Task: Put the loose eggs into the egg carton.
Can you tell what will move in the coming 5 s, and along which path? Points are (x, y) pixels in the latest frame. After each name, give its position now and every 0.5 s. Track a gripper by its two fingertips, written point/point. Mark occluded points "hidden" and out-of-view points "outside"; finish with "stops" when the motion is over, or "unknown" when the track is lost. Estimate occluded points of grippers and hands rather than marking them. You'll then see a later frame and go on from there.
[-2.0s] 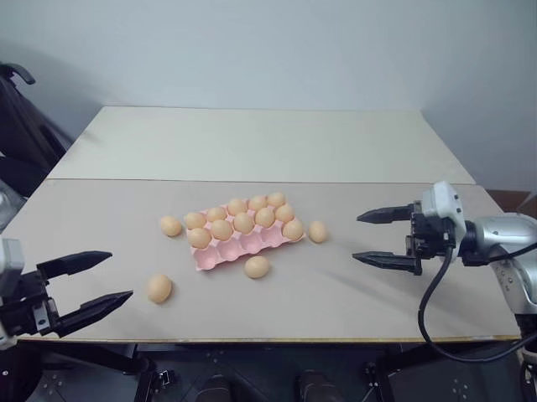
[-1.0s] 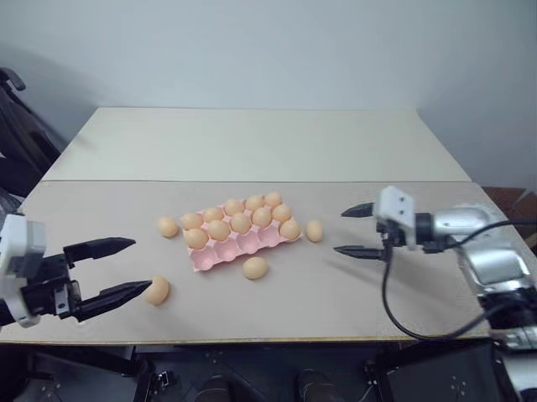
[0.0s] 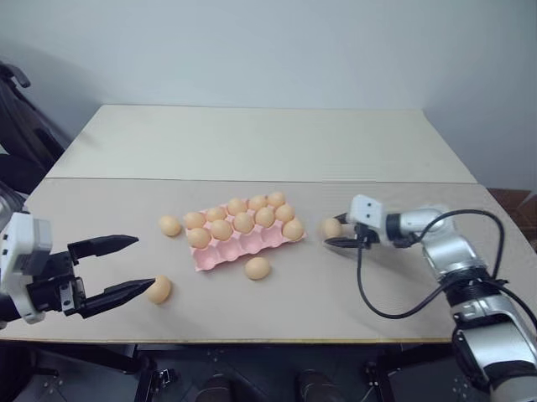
brown egg: (331, 229) (281, 211) (273, 228) (272, 232) (269, 232) (272, 232) (269, 231) stops
brown egg: (258, 268) (253, 268) (256, 267) (257, 266) (255, 266) (256, 266) (254, 271) (246, 244) (248, 234) (250, 238) (245, 238)
left gripper: (139, 240)/(156, 280) (145, 236)/(161, 276) (144, 231)/(162, 271) (126, 233)/(141, 273) (96, 240)/(111, 280) (136, 259)/(141, 306) (141, 256)/(146, 304) (125, 241)/(139, 282) (118, 236)/(137, 274) (114, 238)/(130, 277) (110, 241)/(126, 281)
right gripper: (332, 219)/(324, 241) (281, 199)/(274, 224) (275, 204)/(268, 236) (314, 206)/(308, 243) (348, 223)/(345, 261) (268, 253)/(269, 292) (251, 258)/(250, 284) (246, 233)/(242, 255) (255, 215)/(250, 242) (303, 195)/(296, 232) (366, 206)/(363, 245)

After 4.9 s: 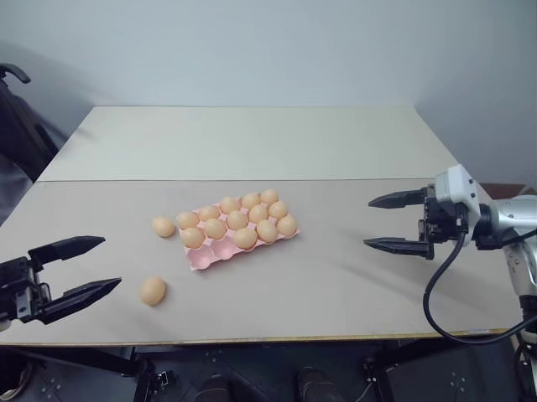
brown egg: (267, 231) (269, 231) (271, 231) (273, 231) stops
brown egg: (245, 238) (247, 238) (249, 238) stops
brown egg: (153, 291) (156, 289) (158, 286) (159, 279) (188, 231) (224, 232) (230, 245) stops
brown egg: (163, 226) (166, 225) (169, 224) stops
left gripper: (106, 239)/(122, 279) (127, 252)/(144, 288) (149, 260)/(166, 293) (161, 266)/(175, 288) (194, 219)/(207, 241) (228, 220)/(239, 243) (214, 212)/(230, 243) (139, 212)/(160, 245) (89, 236)/(117, 265) (126, 218)/(151, 240) (156, 206)/(178, 225)
right gripper: (368, 203)/(363, 241) (358, 216)/(361, 259) (349, 226)/(359, 273) (347, 225)/(357, 273) (341, 199)/(338, 242) (343, 202)/(338, 244) (343, 201)/(338, 243) (345, 200)/(340, 243) (347, 204)/(344, 246) (348, 200)/(344, 243) (350, 198)/(345, 243)

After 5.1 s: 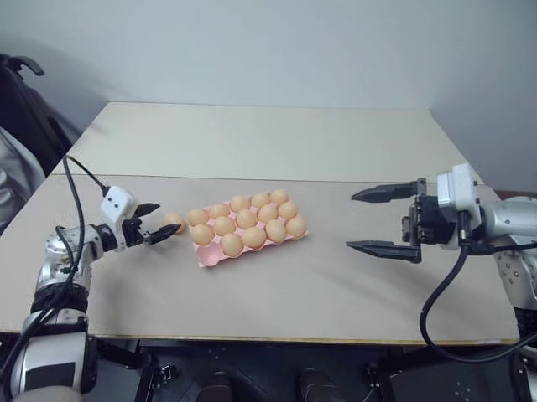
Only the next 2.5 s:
brown egg: (174, 223) (171, 221) (159, 202) (174, 218) (192, 235) (206, 249)
left gripper: (160, 205)/(181, 224) (173, 211)/(189, 226) (167, 193)/(180, 205) (180, 200)/(191, 220) (191, 207)/(201, 234) (182, 207)/(193, 240)

